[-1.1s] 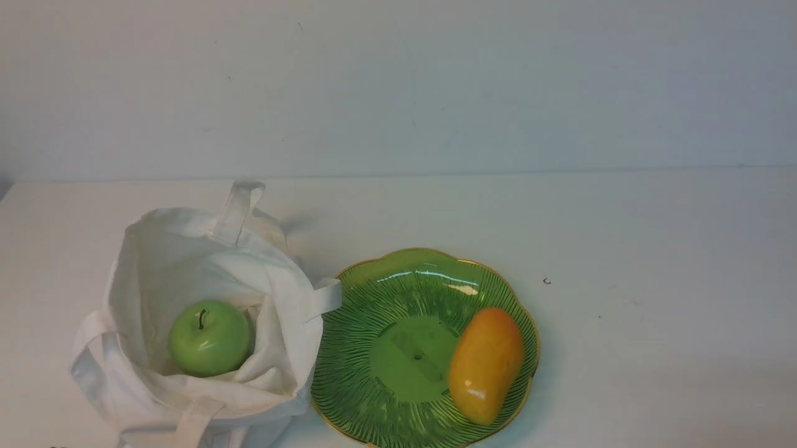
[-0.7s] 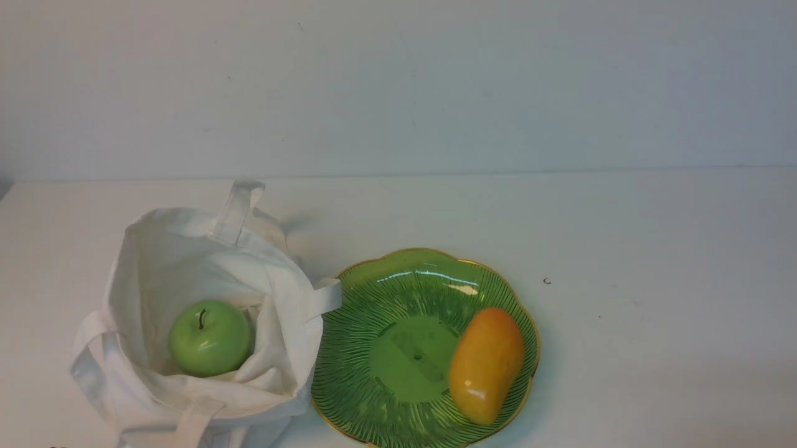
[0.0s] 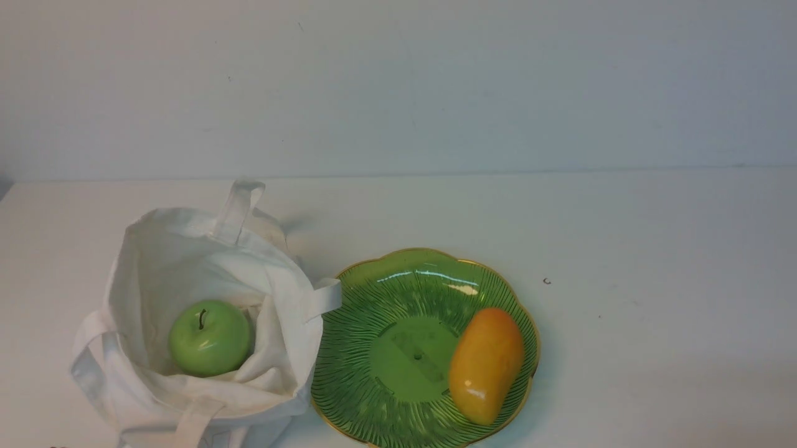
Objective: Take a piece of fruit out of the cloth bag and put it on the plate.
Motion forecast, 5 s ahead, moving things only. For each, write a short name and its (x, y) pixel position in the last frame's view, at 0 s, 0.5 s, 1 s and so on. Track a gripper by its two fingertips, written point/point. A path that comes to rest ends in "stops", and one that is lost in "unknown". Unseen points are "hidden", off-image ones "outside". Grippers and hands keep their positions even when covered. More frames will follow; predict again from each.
green apple: (210, 339) (210, 339) (210, 339) (210, 339) (210, 339) (210, 339) (210, 339) (203, 335) (260, 312) (414, 346) (418, 376)
robot's left gripper: outside outside (75, 406)/(75, 406) (160, 368)/(160, 368) (202, 337)/(202, 337) (189, 317)/(223, 327) (177, 322)/(234, 348) (176, 314)/(229, 339) (210, 292)/(273, 309) (383, 342)/(440, 358) (396, 332)/(460, 348)

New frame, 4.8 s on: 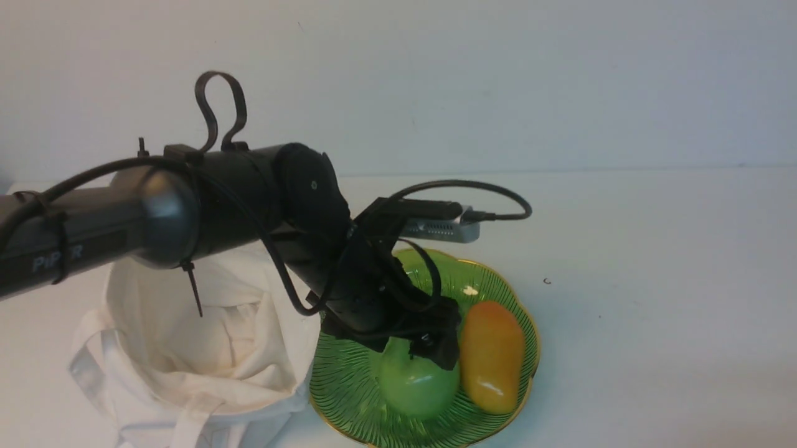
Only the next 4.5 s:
robot's left gripper: (387, 344)/(450, 360) (403, 317)/(454, 332) (301, 287)/(301, 287) (215, 428)/(215, 428) outside (71, 434)/(71, 434) outside stops

